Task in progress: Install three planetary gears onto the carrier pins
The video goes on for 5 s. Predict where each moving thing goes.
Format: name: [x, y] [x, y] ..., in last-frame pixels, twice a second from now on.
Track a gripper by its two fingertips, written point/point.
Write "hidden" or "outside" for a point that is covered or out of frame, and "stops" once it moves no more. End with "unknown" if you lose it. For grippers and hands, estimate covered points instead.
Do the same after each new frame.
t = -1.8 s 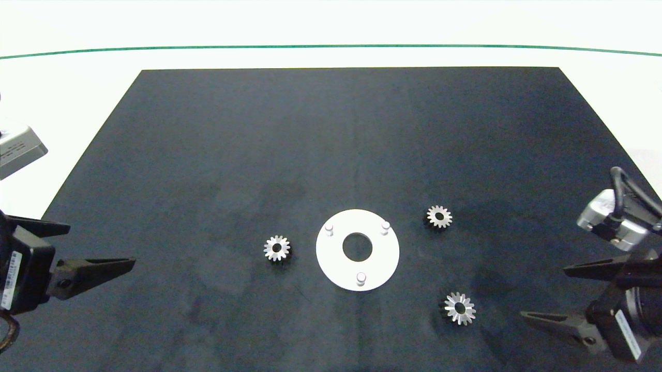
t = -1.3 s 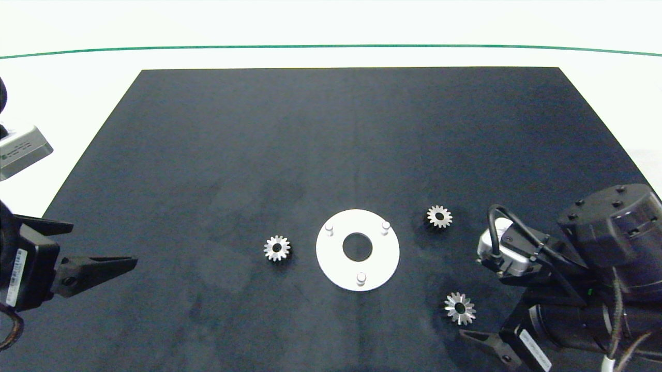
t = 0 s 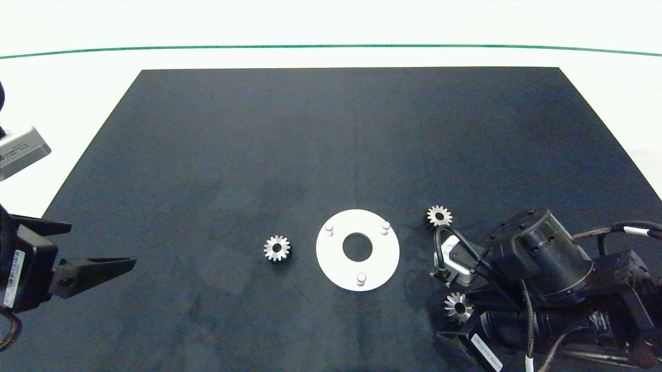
small silver gear: [459, 309] [458, 309] [457, 308] [456, 307] [456, 304] [456, 300] [429, 282] [402, 264] [387, 266] [372, 269] [361, 272]
robot's left gripper: [63, 226]/[131, 258] [61, 226]/[129, 258] [60, 226]/[127, 259] [58, 225]/[126, 259] [57, 225]/[125, 260] [52, 223]/[121, 258] [46, 219]/[117, 255] [35, 215]/[108, 250] [27, 213]/[102, 247] [23, 212]/[99, 246] [21, 211]/[97, 245]
robot's right gripper: [441, 329]/[466, 294] [443, 326]/[463, 298] [446, 318]/[461, 299] [450, 315]/[459, 303] [454, 312]/[458, 307] [452, 301]/[454, 299] [438, 274]/[440, 271] [399, 264]/[401, 261] [374, 271]/[376, 268] [363, 272]/[366, 269] [358, 275]/[360, 271]

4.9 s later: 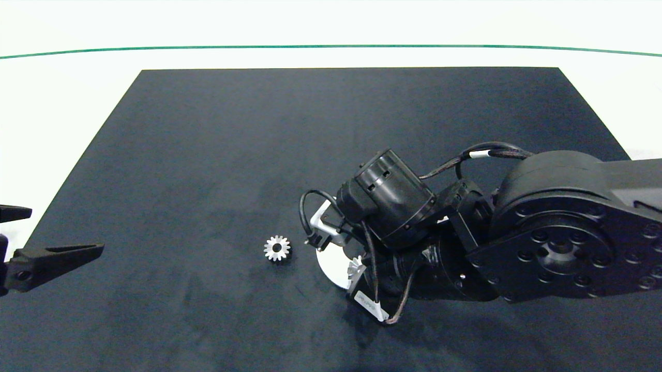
robot's left gripper: [21, 212]/[98, 245] [20, 211]/[97, 245] [20, 211]/[97, 245] [6, 207]/[87, 240] [6, 207]/[86, 240] [1, 206]/[82, 240] stops
robot's right gripper: [359, 273]/[361, 269] [340, 306]/[374, 248] [341, 305]/[375, 247] [400, 260]/[440, 206] [449, 225]/[492, 190] [429, 231]/[469, 200] [420, 229]/[455, 204] [421, 225]/[450, 204] [424, 223]/[446, 206] [427, 224]/[443, 212] [429, 222]/[439, 214]

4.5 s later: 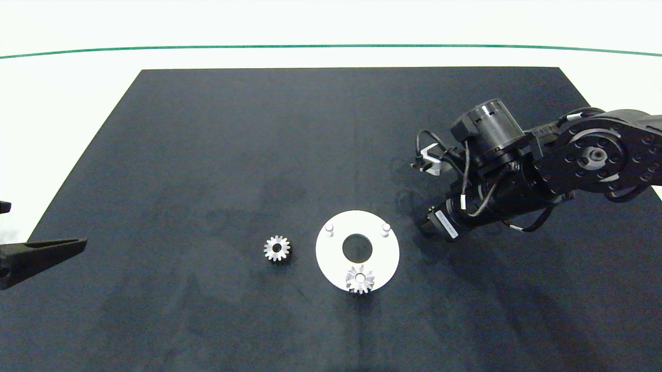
small silver gear: hidden hidden hidden hidden [430, 211] [404, 216] [395, 218] [392, 220] [389, 222] stops
robot's right gripper: [427, 224]/[443, 212] [429, 222]/[439, 214] [432, 219]/[436, 215] [434, 212]/[435, 211] [429, 211]/[430, 210] [401, 219]/[402, 217] [394, 218]/[395, 217] [390, 220]/[392, 219] [388, 223]/[389, 221] [385, 222]/[386, 221] [367, 241]/[403, 202]

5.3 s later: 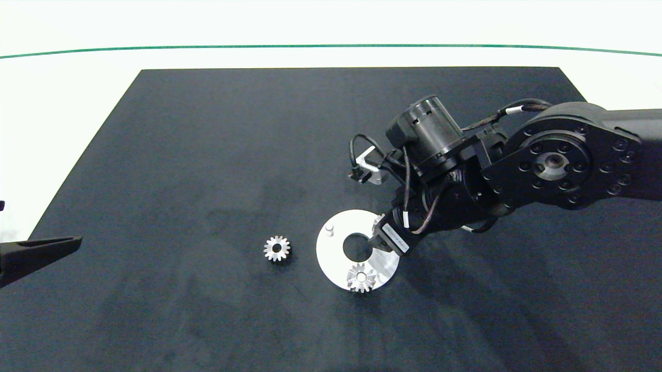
robot's left gripper: outside/[76, 238] outside/[79, 241] [61, 209]/[130, 244] [142, 222]/[195, 265] [214, 231]/[258, 274] [238, 230]/[280, 270] [247, 230]/[288, 268] [253, 234]/[287, 265] [257, 237]/[285, 261] [261, 238]/[283, 257] [264, 242]/[279, 255]
robot's right gripper: [368, 243]/[404, 204] [441, 245]/[482, 199] [563, 307]/[621, 263] [585, 348]/[640, 297] [584, 346]/[639, 295] [581, 346]/[635, 295] [577, 348]/[630, 297] [576, 348]/[629, 297] stops

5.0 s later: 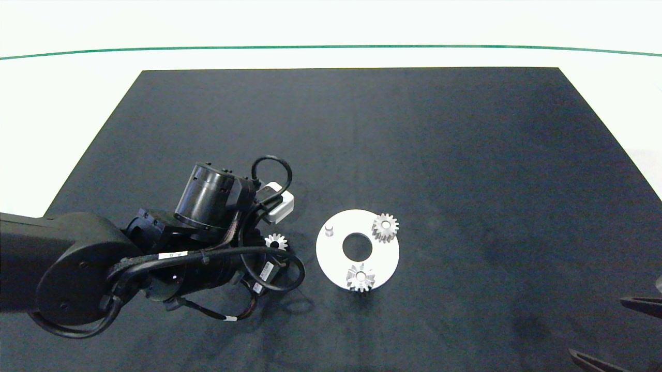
small silver gear: [275, 246] [276, 247] [276, 247] [277, 246] [291, 222] [315, 224] [331, 218] [337, 221] [334, 221] stops
robot's left gripper: [264, 242]/[279, 255] [268, 245]/[276, 252] [271, 249]/[274, 252] [274, 251]/[274, 251] [287, 223]/[287, 223] [312, 227]/[312, 227] [330, 218]/[330, 218] [333, 224]/[333, 224] [329, 223]/[329, 223] stops
robot's right gripper: [572, 350]/[624, 299] [572, 350]/[624, 300] [571, 350]/[623, 300] [572, 351]/[623, 300] [580, 347]/[631, 292] [591, 343]/[642, 287] [593, 346]/[643, 288] stops

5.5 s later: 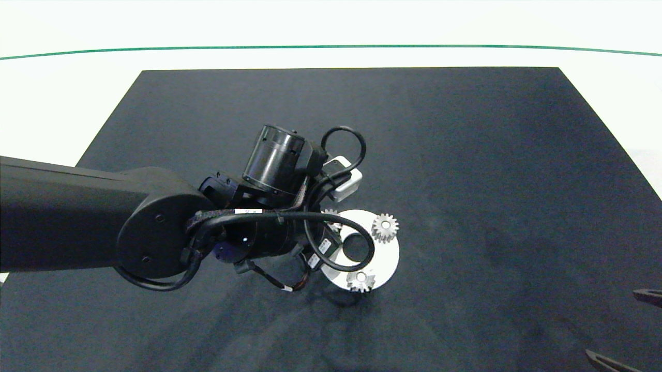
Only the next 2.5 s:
robot's left gripper: [325, 225]/[325, 225] [316, 218]/[331, 235] [305, 204]/[343, 247] [288, 214]/[324, 256] [225, 209]/[264, 257] outside
robot's right gripper: [590, 351]/[638, 292] [590, 351]/[638, 292] [590, 351]/[638, 292] [590, 351]/[638, 292] [591, 349]/[641, 291] [628, 335]/outside

